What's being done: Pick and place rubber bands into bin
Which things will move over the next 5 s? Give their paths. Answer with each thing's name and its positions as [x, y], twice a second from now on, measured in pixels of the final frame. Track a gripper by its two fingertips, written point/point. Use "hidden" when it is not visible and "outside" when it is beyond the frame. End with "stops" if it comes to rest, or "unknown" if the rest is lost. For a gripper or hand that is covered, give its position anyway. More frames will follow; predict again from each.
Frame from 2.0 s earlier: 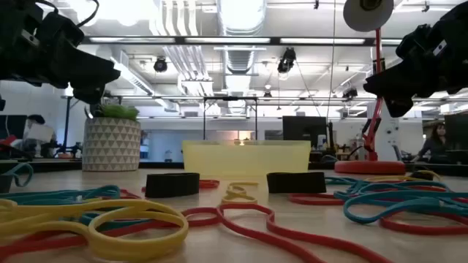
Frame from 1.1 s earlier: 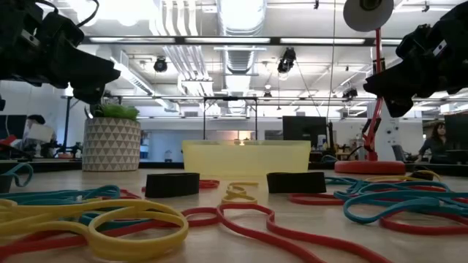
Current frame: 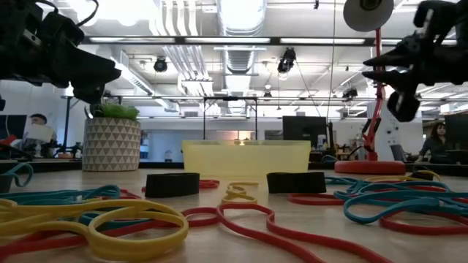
small black rubber band: [421, 176] [421, 176] [421, 176] [421, 176] [421, 176] [421, 176] [421, 176] [420, 171] [415, 160] [318, 66] [260, 113]
robot's left gripper: [121, 84]/[115, 78] [116, 2]/outside [127, 19]/[122, 7] [162, 25]/[158, 12] [124, 51]/[117, 33] [115, 59]/[109, 43] [119, 49]/[113, 33] [121, 64]/[116, 50] [121, 68]/[117, 53] [140, 75]/[137, 64] [145, 78]/[144, 69]
robot's right gripper: [362, 66]/[361, 73] [355, 77]/[355, 83] [370, 13]/[366, 20] outside/[340, 2] [417, 55]/[401, 67] [421, 118]/[405, 121] [432, 173]/[412, 170] [452, 189]/[437, 187] [429, 161]/[429, 161] [316, 72]/[316, 72] [262, 116]/[262, 116]

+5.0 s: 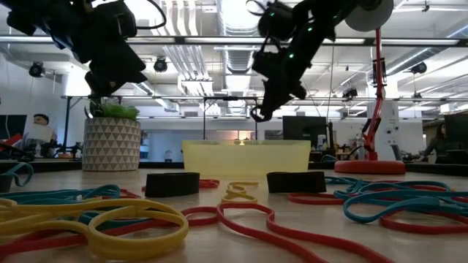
small black rubber band: [260, 113] [252, 124] [271, 165] stops
long black rubber band: [4, 184] [4, 184] [4, 184] [4, 184] [4, 184] [17, 167] [39, 139] [103, 116] [195, 96] [233, 113] [228, 135]
teal rubber band: [15, 176] [15, 176] [15, 176] [15, 176] [15, 176] [24, 179] [41, 184] [62, 186] [86, 186] [91, 186] [91, 186]
robot's left gripper: [145, 78]/[144, 69] [145, 79]/[144, 69] [90, 102]/[83, 91] [11, 136]/outside [4, 176]/outside outside [52, 120]/[52, 120] [164, 41]/[164, 41] [214, 57]/[214, 57] [236, 85]/[236, 85] [227, 107]/[228, 107]
robot's right gripper: [262, 116]/[262, 116] [254, 121]/[257, 122] [272, 115]/[274, 117] [316, 69]/[315, 76] [349, 39]/[348, 47] [352, 39]/[351, 46] [350, 44]/[350, 48] [347, 47]/[346, 51] [337, 52]/[337, 55] [326, 60]/[326, 64] [322, 61]/[323, 64]

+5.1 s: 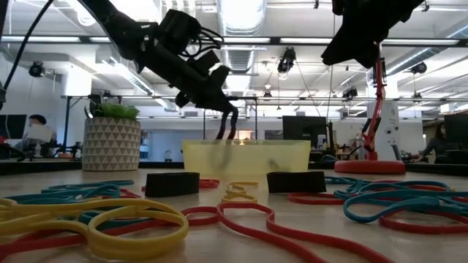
long black rubber band: [225, 139] [231, 163] hidden hidden hidden hidden hidden hidden hidden hidden hidden
robot's left gripper: [227, 108]/[229, 107] [220, 114]/[225, 112] [209, 71]/[208, 64] [165, 48]/[162, 39] [156, 52]/[153, 43] [157, 60]/[155, 52] [158, 59]/[156, 50] [158, 60]/[156, 52] [157, 64]/[155, 55] [160, 60]/[158, 51] [162, 58]/[159, 49]
robot's right gripper: [322, 61]/[323, 64] [321, 63]/[322, 66] [320, 56]/[318, 62] [299, 139]/[299, 141] [287, 157]/[288, 157] [290, 177]/[291, 178] [291, 180]/[292, 179] [287, 182]/[288, 182] [289, 192]/[290, 192] [294, 172]/[294, 172] [278, 110]/[278, 110]

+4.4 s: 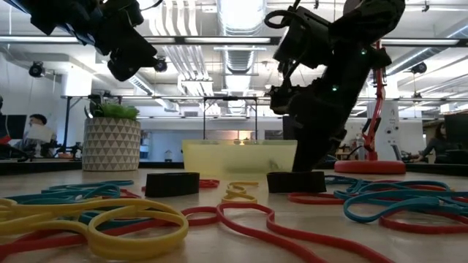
thin black rubber band: hidden hidden [262, 116] [261, 127] [275, 140] [282, 161] [282, 168] stops
robot's left gripper: [159, 61]/[156, 53] [161, 58]/[159, 49] [163, 56]/[161, 47] [171, 55]/[170, 46] [182, 71]/[181, 62] [160, 103]/[156, 94] [156, 107]/[147, 99] [188, 139]/[180, 133] [192, 166]/[186, 164] [186, 168]/[181, 166] [184, 180]/[179, 179]
robot's right gripper: [295, 182]/[295, 182] [281, 123]/[281, 123] [265, 71]/[265, 71] [259, 87]/[259, 87] [258, 109]/[259, 109] [266, 92]/[267, 100] [285, 69]/[281, 79] [310, 71]/[306, 79] [333, 37]/[330, 44] [353, 15]/[350, 21] [356, 17]/[353, 22]

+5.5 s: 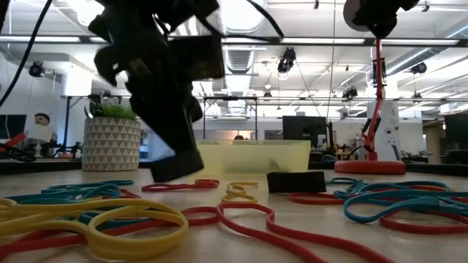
wide black rubber band: [177, 167] [219, 77] [221, 111] [223, 131] hidden hidden hidden hidden hidden hidden hidden
robot's left gripper: [194, 154]/[194, 154] [225, 74]/[225, 74] [221, 105]/[221, 105] [225, 128]/[225, 128] [219, 111]/[221, 109] [190, 89]/[190, 86] [177, 88]/[177, 85] stops
robot's right gripper: [355, 18]/[353, 23] [352, 27]/[351, 32] [345, 39]/[344, 44] [331, 55]/[331, 58] [316, 72]/[316, 76] [291, 112]/[289, 115] [274, 133]/[271, 139] [286, 161]/[279, 168] [291, 187]/[286, 190] [278, 158]/[278, 158] [284, 153]/[282, 154]

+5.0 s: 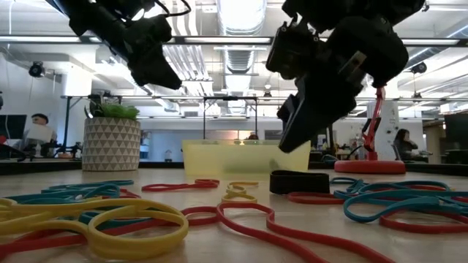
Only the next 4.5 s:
wide black rubber band: [299, 183] [299, 183] [299, 183] [299, 183] [297, 182] [289, 170] [280, 121] [262, 104] [261, 134] [249, 157]
robot's right gripper: [284, 153]/[282, 154] [287, 171]/[281, 175] [281, 179]/[277, 181] [280, 179]/[278, 181] [283, 191]/[280, 192] [271, 192]/[271, 192] [259, 128]/[259, 128] [249, 107]/[249, 107] [257, 136]/[257, 136] [255, 137]/[258, 137]

